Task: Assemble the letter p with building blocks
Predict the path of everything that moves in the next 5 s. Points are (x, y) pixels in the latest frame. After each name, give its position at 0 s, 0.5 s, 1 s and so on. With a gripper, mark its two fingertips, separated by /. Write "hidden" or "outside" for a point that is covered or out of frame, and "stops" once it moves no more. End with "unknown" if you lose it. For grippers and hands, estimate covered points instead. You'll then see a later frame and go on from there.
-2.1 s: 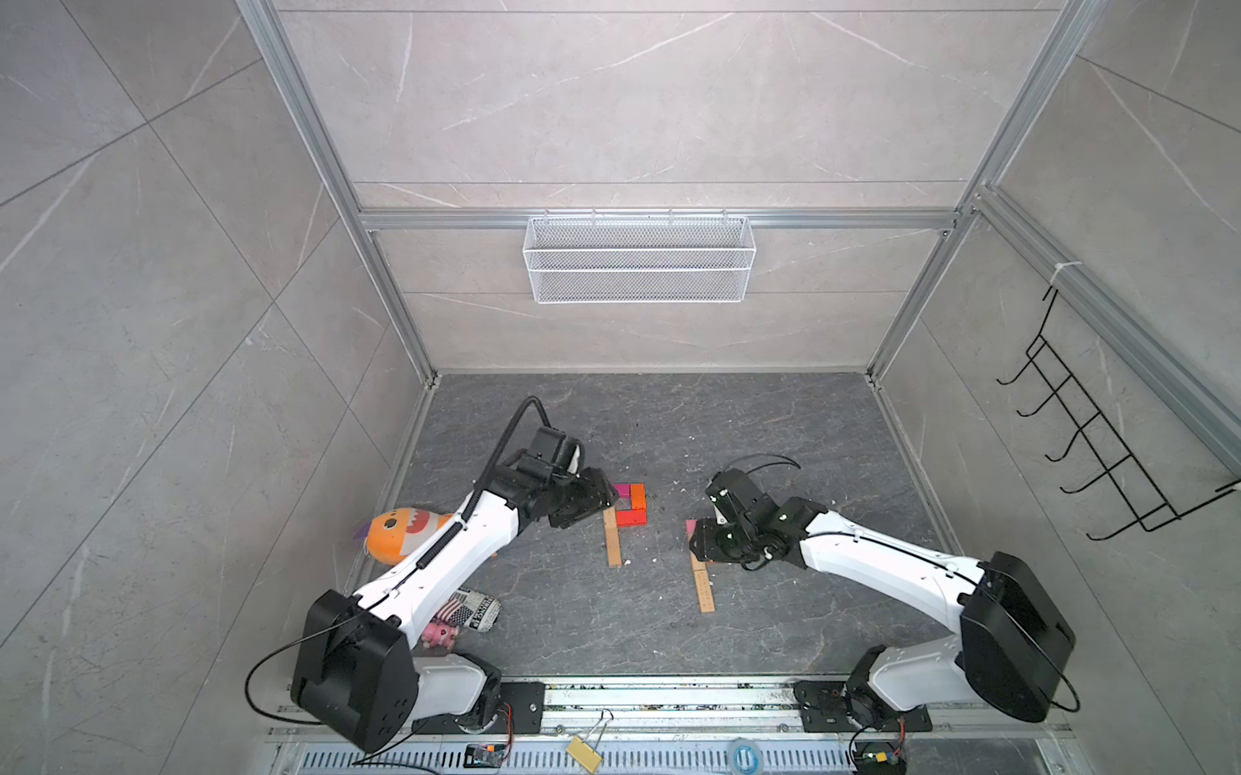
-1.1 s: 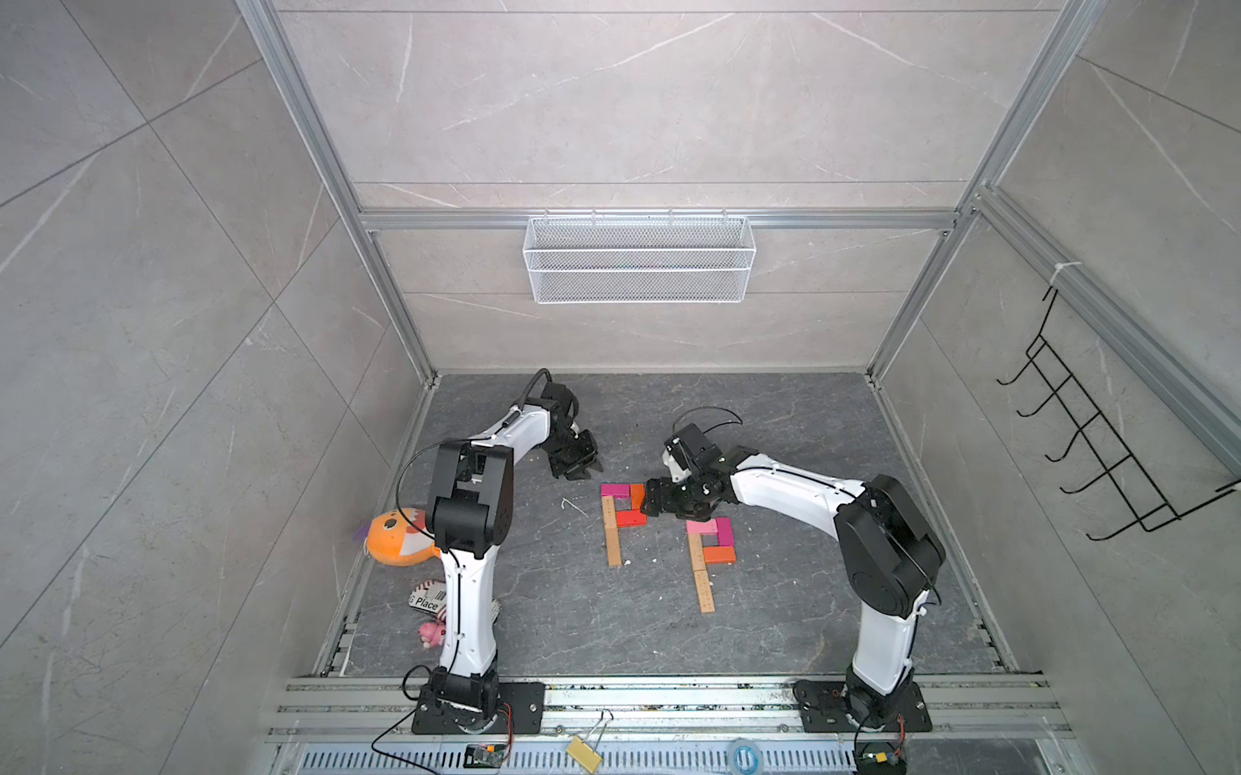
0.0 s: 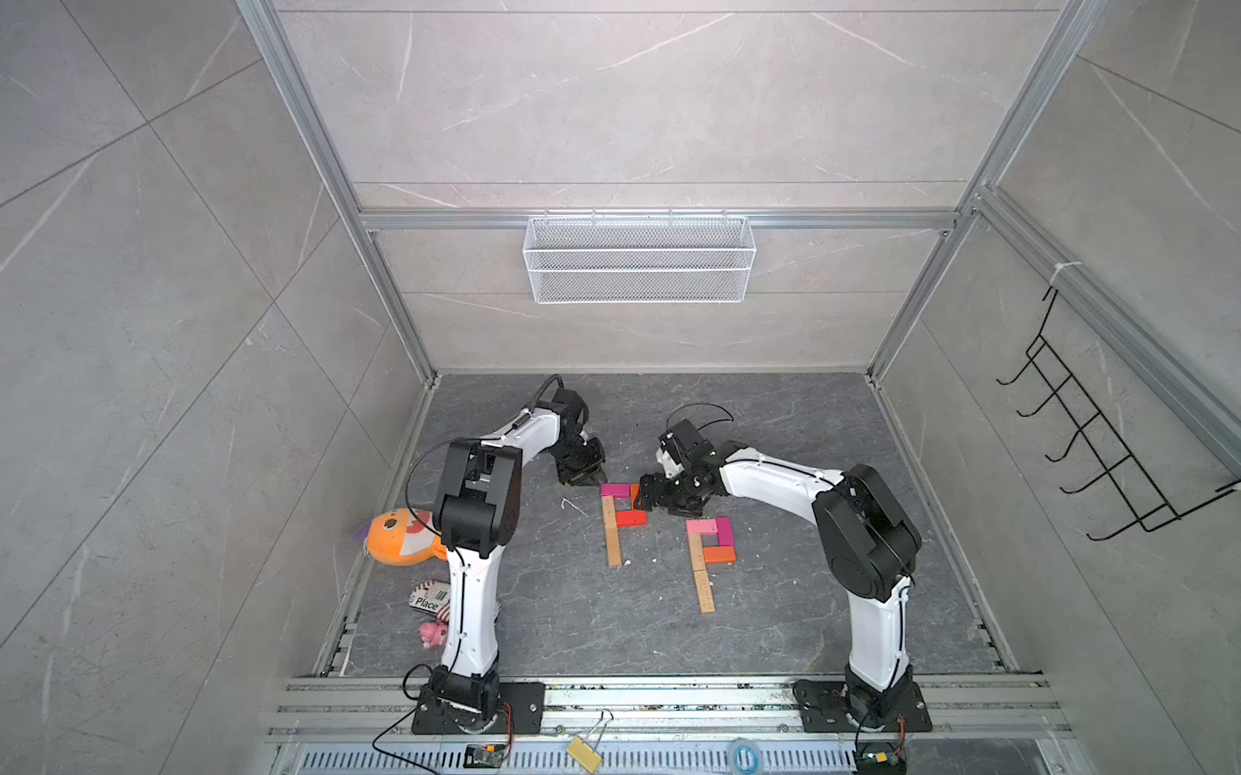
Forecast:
robot's right gripper: (635, 506)/(669, 511) (632, 504)/(666, 509) (628, 502)/(662, 507) (625, 498)/(658, 503) (619, 493)/(651, 499) stops

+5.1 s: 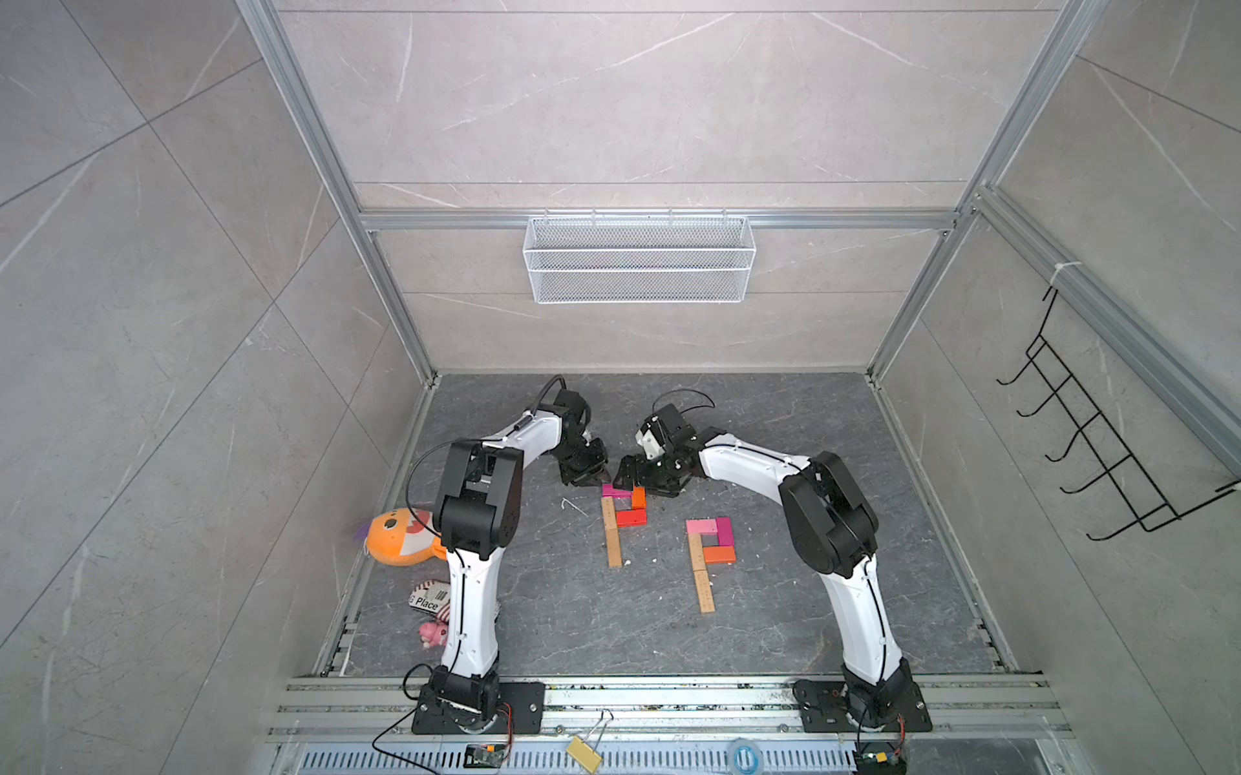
robot's right gripper: (615, 487)/(646, 492) (615, 487)/(646, 492) (615, 487)/(646, 492) (612, 486)/(643, 492) (612, 486)/(643, 492) (611, 485)/(642, 491) (610, 485)/(642, 490) (613, 480)/(644, 486) (626, 472)/(635, 474) stops

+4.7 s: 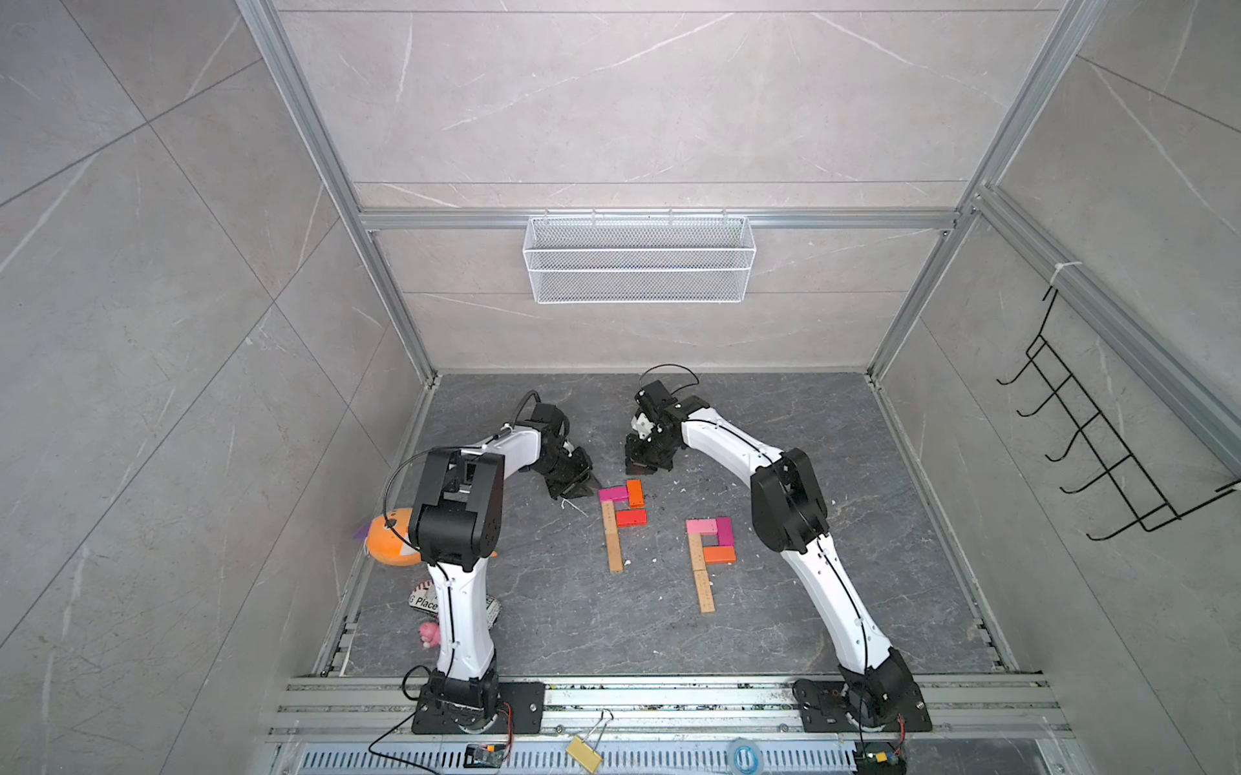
robot's right gripper: (628, 473)/(629, 474) (628, 476)/(629, 476) (629, 478)/(630, 478) (629, 479)/(630, 480) (629, 481)/(631, 481) (628, 481)/(630, 481) (628, 480)/(630, 481) (618, 464)/(621, 465) (641, 462)/(643, 462) (660, 384)/(666, 383) (721, 381)/(743, 382)

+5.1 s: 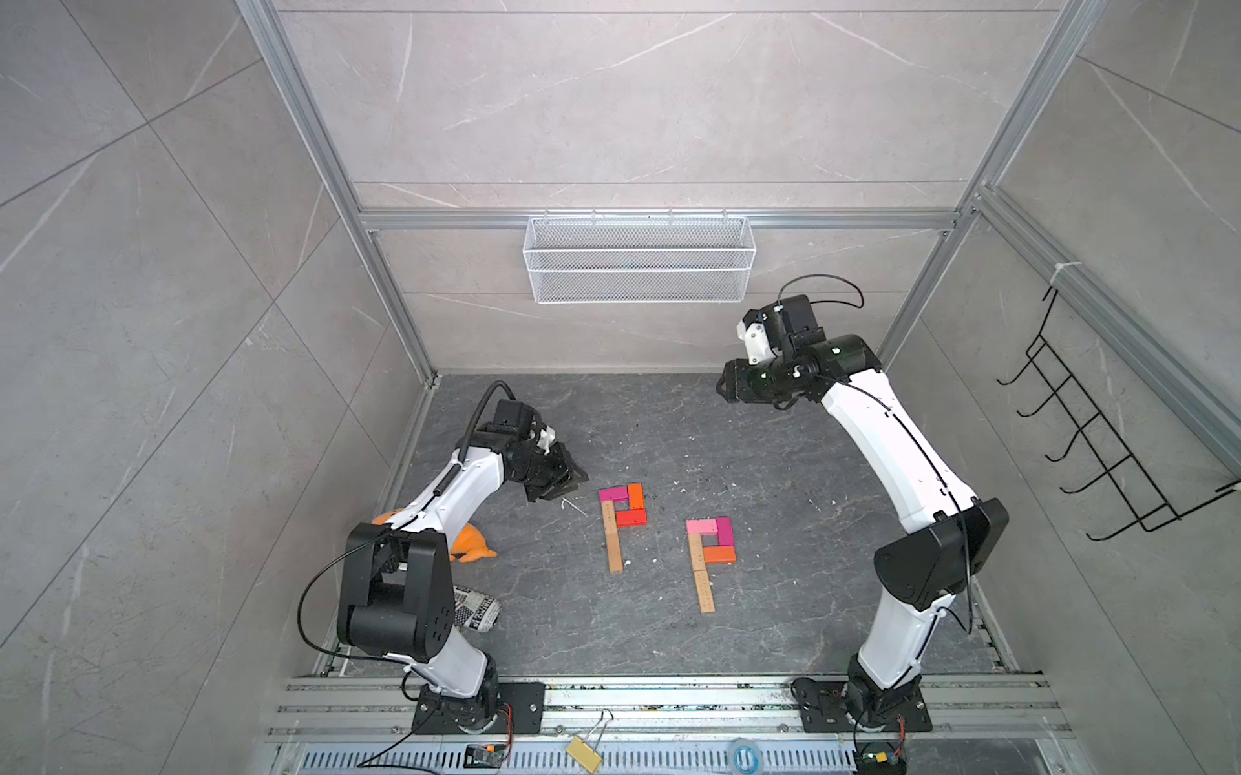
robot's left gripper: (578, 485)/(588, 478) (576, 495)/(589, 484) (570, 504)/(589, 490) stops
robot's right gripper: (718, 387)/(744, 388) (660, 466)/(694, 468) (620, 497)/(654, 496) (613, 494)/(646, 494) (607, 488)/(640, 488) (607, 488)/(640, 488) (636, 498)/(656, 499) (623, 496)/(625, 496) (621, 499)/(623, 499) stops

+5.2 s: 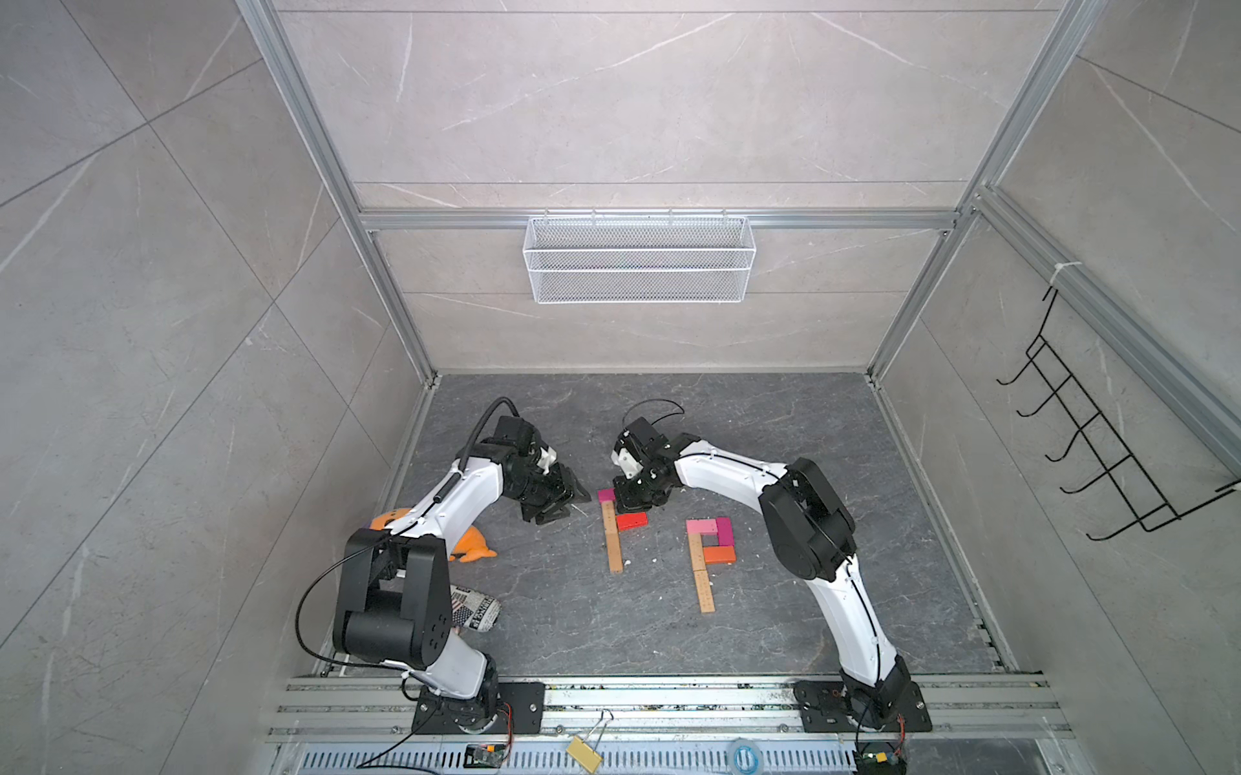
robot's left gripper: (570, 512)/(589, 499) (570, 512)/(589, 499) (571, 512)/(591, 498) (571, 512)/(591, 498) (572, 513)/(592, 498) (573, 513)/(593, 498) (573, 514)/(593, 499) (548, 483)/(571, 471) (459, 520)/(504, 493) (449, 509)/(496, 493) (450, 494)/(498, 483)
robot's right gripper: (619, 510)/(620, 510) (610, 490)/(611, 490) (639, 518)/(641, 518) (635, 525)/(636, 524) (632, 533)/(633, 533) (629, 532)/(630, 531) (627, 531)/(628, 531) (647, 466)/(667, 464) (776, 452)/(824, 467) (819, 472)/(868, 491) (811, 470)/(858, 483)

